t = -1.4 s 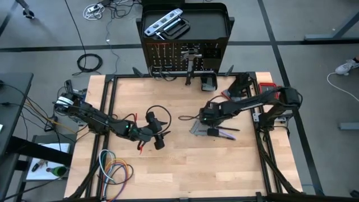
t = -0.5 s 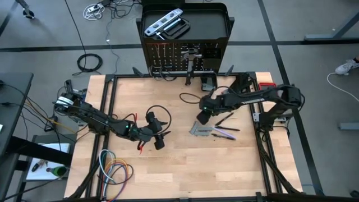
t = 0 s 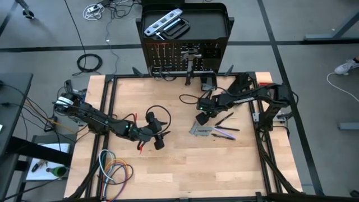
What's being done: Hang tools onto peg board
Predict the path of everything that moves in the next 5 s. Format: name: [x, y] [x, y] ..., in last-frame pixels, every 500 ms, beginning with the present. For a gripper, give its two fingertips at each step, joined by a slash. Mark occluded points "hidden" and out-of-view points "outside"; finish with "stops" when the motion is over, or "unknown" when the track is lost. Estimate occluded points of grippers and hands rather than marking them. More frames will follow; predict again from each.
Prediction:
robot's right gripper: [204, 120]/[211, 116] [207, 117]/[209, 114] [206, 106]/[209, 103] [210, 88]/[214, 85] [207, 90]/[214, 84] [207, 111]/[212, 104] [207, 107]/[213, 102] [207, 108]/[212, 104] [208, 109]/[210, 107] [207, 98]/[209, 95] [208, 85]/[213, 81]

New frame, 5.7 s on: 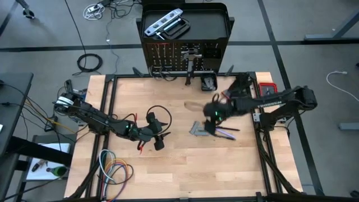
robot's right gripper: [203, 124]/[205, 117] [211, 135]/[212, 128] [209, 134]/[210, 127] [209, 127]/[209, 124] [212, 112]/[213, 109] [212, 90]/[214, 87] [211, 83]/[214, 80] stops

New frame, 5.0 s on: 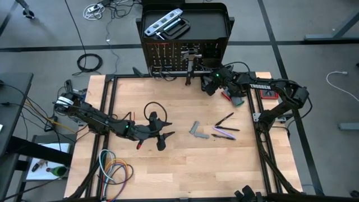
robot's left gripper: [172, 124]/[175, 132] [172, 124]/[175, 132] [172, 124]/[175, 132] [172, 124]/[175, 132] [173, 124]/[175, 132] [174, 122]/[177, 130] [173, 125]/[175, 133] [167, 118]/[170, 126] stops
robot's right gripper: [210, 83]/[215, 80] [210, 86]/[215, 82] [211, 97]/[215, 92] [205, 134]/[207, 128] [203, 141]/[205, 132] [205, 137]/[206, 134] [205, 123]/[205, 121] [210, 89]/[212, 87] [209, 84]/[211, 81] [210, 84]/[214, 80] [209, 85]/[215, 80]

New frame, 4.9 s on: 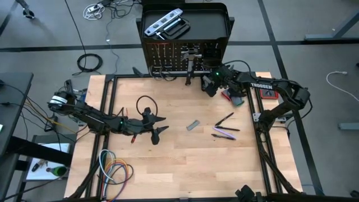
robot's left gripper: [166, 119]/[169, 126] [166, 119]/[169, 127] [167, 122]/[169, 130] [167, 129]/[168, 137] [165, 132]/[166, 140] [165, 130]/[166, 137] stops
robot's right gripper: [209, 85]/[215, 80] [209, 86]/[215, 82] [208, 88]/[216, 84] [205, 91]/[214, 88] [207, 86]/[216, 83] [200, 106]/[207, 101] [197, 103]/[206, 99] [202, 104]/[206, 102] [207, 103]/[209, 101] [209, 84]/[212, 82] [204, 85]/[211, 81]

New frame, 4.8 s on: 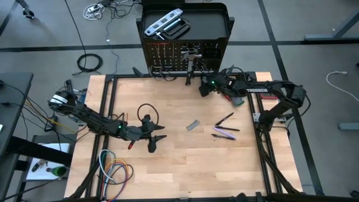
gray metal strip: [193, 125] [193, 125] [193, 125] [193, 125] [193, 125] [193, 125] hidden hidden [208, 83] stops
robot's right gripper: [205, 84]/[210, 82] [200, 96]/[205, 91] [198, 135]/[198, 125] [197, 127]/[198, 117] [194, 127]/[195, 117] [197, 128]/[197, 124] [205, 113]/[206, 109] [210, 87]/[213, 84] [207, 88]/[213, 83] [215, 100]/[221, 94] [229, 135]/[232, 127]

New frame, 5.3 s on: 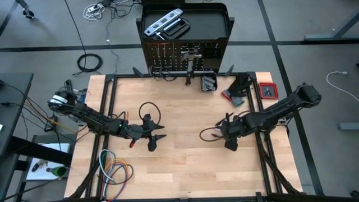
black pen: [223, 137] hidden hidden [218, 132] [218, 132] [218, 132] hidden hidden [235, 142] stops
robot's left gripper: [165, 128]/[166, 135] [165, 127]/[166, 135] [164, 127]/[166, 135] [165, 128]/[166, 135] [165, 128]/[166, 135] [165, 128]/[166, 135] [165, 128]/[166, 135] [165, 130]/[167, 137] [195, 136]/[195, 144] [209, 135]/[209, 143] [216, 137]/[215, 145]
robot's right gripper: [227, 140]/[230, 132] [218, 140]/[219, 132] [217, 136]/[217, 135] [213, 127]/[213, 126] [209, 133]/[210, 126] [209, 134]/[210, 129] [207, 127]/[207, 127] [222, 135]/[223, 132] [238, 142]/[240, 138] [243, 145]/[245, 141] [235, 144]/[238, 141]

